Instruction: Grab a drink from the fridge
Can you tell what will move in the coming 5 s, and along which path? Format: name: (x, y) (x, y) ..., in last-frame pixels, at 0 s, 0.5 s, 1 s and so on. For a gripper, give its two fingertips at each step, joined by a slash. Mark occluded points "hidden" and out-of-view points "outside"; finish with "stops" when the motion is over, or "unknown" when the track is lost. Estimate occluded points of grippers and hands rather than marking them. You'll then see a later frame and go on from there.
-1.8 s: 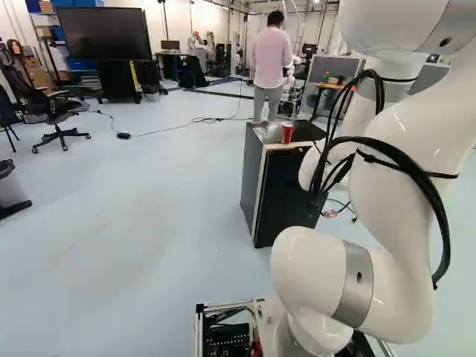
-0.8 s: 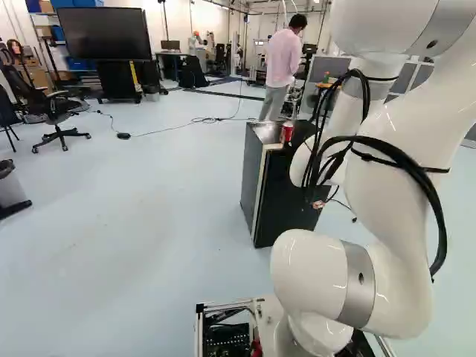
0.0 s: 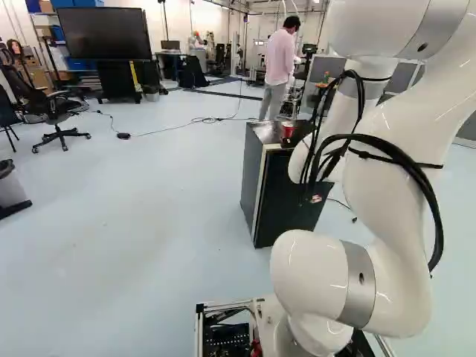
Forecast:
robot's right gripper: (274, 172)/(301, 169) (273, 169)/(300, 166) (273, 168)/(299, 165) (273, 167)/(299, 164) (273, 166)/(299, 163) (273, 166)/(299, 162) (276, 170)/(303, 167) (277, 163)/(305, 160) (278, 146)/(306, 144) (277, 140)/(304, 138) (274, 137)/(301, 134)

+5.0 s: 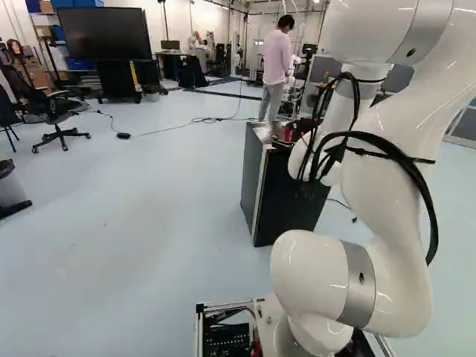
red soda can: (287, 133) (288, 133) (288, 134) (288, 133) (288, 130) (287, 127) (286, 124) (283, 123) (277, 127) (270, 140) (265, 153)
robot's right gripper: (274, 137)/(301, 134) (272, 134)/(298, 131) (273, 132)/(298, 129) (278, 130)/(289, 128) (280, 125)/(289, 123) (281, 117)/(291, 116) (280, 117)/(290, 115) (276, 119)/(286, 118) (268, 125)/(279, 124) (261, 137)/(272, 137) (257, 150)/(268, 149)

